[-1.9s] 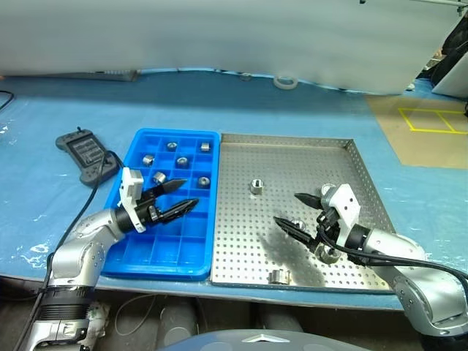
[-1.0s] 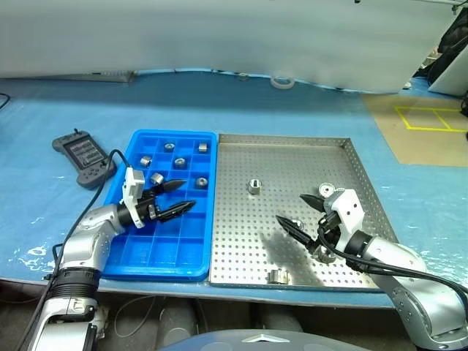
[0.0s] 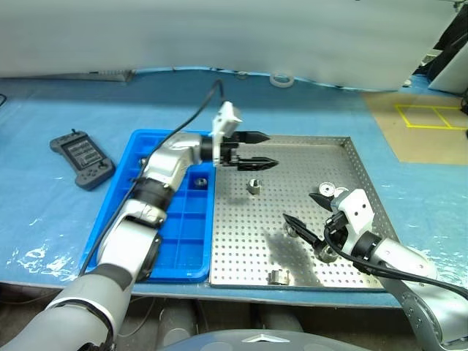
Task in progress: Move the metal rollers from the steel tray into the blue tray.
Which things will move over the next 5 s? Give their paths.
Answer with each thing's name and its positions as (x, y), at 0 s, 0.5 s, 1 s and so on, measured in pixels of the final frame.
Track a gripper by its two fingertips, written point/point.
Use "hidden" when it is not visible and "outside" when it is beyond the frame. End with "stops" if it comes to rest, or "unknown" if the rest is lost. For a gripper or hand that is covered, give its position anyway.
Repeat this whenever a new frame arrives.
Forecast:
large metal roller: (254, 186) (248, 186) (242, 185) (239, 185) (244, 178) (226, 163) (175, 170) (151, 177) (151, 177) (152, 181) hidden
large metal roller: (293, 228) (289, 225) (284, 222) (281, 220) (280, 219) (289, 224) (312, 235) (319, 240) (318, 239) (316, 239) (297, 230)
small metal roller: (200, 183) hidden hidden hidden (184, 186) (193, 185) (218, 181) (228, 179) (228, 178) (226, 179) (205, 181)
left gripper: (270, 137)/(279, 162) (258, 156)/(265, 177) (246, 175)/(251, 191) (243, 185)/(245, 195) (248, 177)/(251, 187) (229, 157)/(236, 171) (178, 162)/(189, 175) (153, 170)/(164, 179) (149, 169)/(162, 178) (163, 161)/(178, 172) (227, 155)/(236, 171)
right gripper: (309, 194)/(283, 214) (315, 198)/(287, 216) (321, 202)/(291, 217) (324, 204)/(293, 219) (321, 199)/(291, 215) (296, 182)/(271, 203) (251, 168)/(238, 197) (232, 171)/(226, 201) (238, 172)/(229, 203) (249, 173)/(237, 202) (294, 183)/(271, 206)

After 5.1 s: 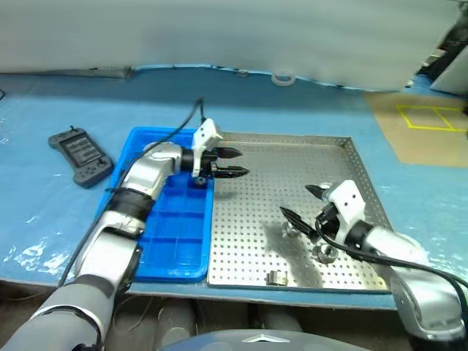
large metal roller: hidden (90, 230) (64, 253) (68, 251) (69, 251) (113, 221) (166, 187) (186, 176) (171, 177) (164, 179) (165, 179)
large metal roller: (292, 228) (266, 216) (251, 215) (248, 212) (246, 170) (210, 174) (168, 187) (148, 206) (143, 200) (128, 221) (126, 223)
small metal roller: (200, 181) hidden (143, 205) (146, 203) hidden hidden (246, 181) (253, 181) (239, 178) (233, 178) (233, 178)
left gripper: (242, 154)/(249, 171) (268, 203)/(267, 223) (276, 213)/(276, 233) (270, 211)/(271, 224) (270, 166)/(273, 178) (233, 161)/(239, 172) (188, 166)/(198, 176) (169, 184)/(179, 192) (160, 180)/(170, 189) (148, 200)/(159, 208) (144, 203)/(156, 211)
right gripper: (305, 186)/(279, 207) (344, 219)/(307, 231) (345, 212)/(308, 225) (340, 205)/(303, 219) (328, 189)/(294, 208) (289, 176)/(266, 199) (246, 167)/(236, 195) (236, 172)/(230, 203) (242, 178)/(233, 208) stops

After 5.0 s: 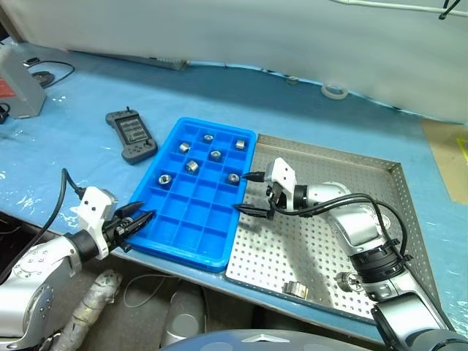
large metal roller: (126, 223) (129, 223) (144, 204) (177, 183) (212, 177) (234, 172) (232, 159) (232, 157) (233, 160) (226, 166) (217, 172)
small metal roller: (233, 178) (230, 178) (230, 178) (230, 178) hidden hidden (216, 178) stops
left gripper: (144, 203)/(156, 211) (141, 199)/(160, 213) (155, 178)/(173, 189) (191, 157)/(204, 162) (231, 154)/(239, 157) (255, 150)/(260, 152) (252, 136)/(257, 137) (253, 137)/(258, 138) (257, 140)/(262, 142) (251, 130)/(255, 131) (239, 126)/(244, 132)
right gripper: (241, 175)/(233, 205) (243, 175)/(234, 205) (244, 170)/(234, 200) (243, 159)/(233, 191) (242, 152)/(232, 186) (241, 147)/(231, 182) (243, 144)/(229, 179) (243, 141)/(231, 171) (241, 144)/(235, 160) (238, 153)/(236, 157) (237, 157)/(235, 161)

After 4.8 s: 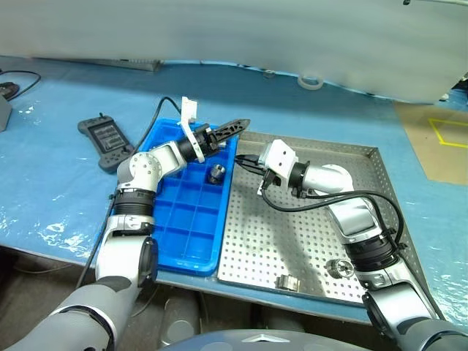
large metal roller: (217, 173) (216, 172) (215, 172) (214, 172) (213, 171) (213, 171) (213, 170) (213, 168) (230, 130) (233, 105) (246, 124)
small metal roller: (216, 179) (215, 179) (213, 179) (212, 179) (212, 179) (212, 179) (212, 179) (212, 178) (222, 148) (230, 127) (238, 142)
left gripper: (246, 120)/(250, 121) (230, 135)/(235, 148) (214, 149)/(220, 175) (211, 154)/(215, 183) (210, 151)/(216, 180) (211, 156)/(218, 179) (215, 160)/(219, 178) (217, 163)/(220, 177) (235, 127)/(241, 132) (238, 101)/(244, 105) (252, 118)/(257, 121)
right gripper: (236, 156)/(235, 160) (238, 159)/(236, 163) (240, 162)/(238, 165) (241, 164)/(240, 167) (243, 166)/(242, 169) (244, 166)/(242, 170) (245, 166)/(243, 170) (246, 167)/(244, 170) (244, 162)/(242, 166) (253, 143)/(241, 159) (254, 136)/(241, 151)

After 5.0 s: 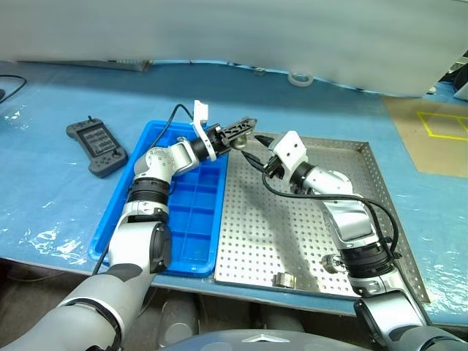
large metal roller: (246, 124) (248, 119) (246, 118) (244, 116) (242, 113) (244, 115) (242, 117) (239, 115) (242, 116) stops
small metal roller: (238, 142) (240, 137) (238, 135) (237, 133) (235, 131) (237, 132) (236, 134) (233, 133) (236, 134) stops
left gripper: (252, 118)/(257, 121) (254, 114)/(259, 116) (252, 112)/(256, 114) (250, 110)/(254, 111) (248, 107)/(253, 109) (250, 109)/(254, 111) (248, 110)/(252, 113) (244, 109)/(248, 110) (247, 110)/(252, 112) stops
right gripper: (254, 136)/(241, 151) (251, 133)/(233, 155) (252, 128)/(230, 149) (250, 123)/(231, 140) (244, 127)/(230, 139) (244, 131)/(232, 141) (257, 146)/(250, 152) (258, 151)/(250, 160) (252, 136)/(234, 156) (253, 124)/(229, 148) (251, 122)/(227, 144)

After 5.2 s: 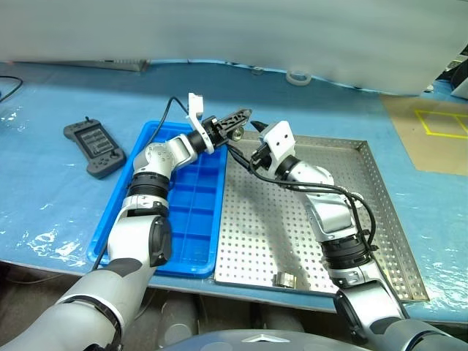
large metal roller: hidden hidden hidden hidden (127, 195) (127, 195) hidden (136, 190) (138, 189) (140, 187) (142, 186)
large metal roller: (242, 115) (246, 117) (251, 120) (237, 113) (211, 137) (197, 165) (185, 173) (155, 179) (148, 193) (158, 205) (173, 216)
small metal roller: (236, 133) (240, 135) (245, 138) (270, 159) (288, 169) (284, 185) (278, 186) (281, 188) (284, 189) stops
left gripper: (247, 109)/(252, 110) (251, 110)/(256, 112) (257, 113)/(261, 116) (241, 107)/(246, 109) (217, 132)/(222, 137) (203, 158)/(206, 173) (190, 165)/(194, 182) (159, 171)/(165, 188) (151, 185)/(158, 202) (160, 196)/(167, 215) (165, 202)/(175, 225)
right gripper: (250, 121)/(226, 143) (248, 127)/(232, 143) (251, 132)/(238, 143) (277, 155)/(264, 166) (295, 165)/(282, 175) (291, 177)/(279, 191) (296, 179)/(276, 197) (278, 164)/(257, 186) (270, 156)/(249, 178) (269, 158)/(249, 180) (269, 160)/(249, 183)

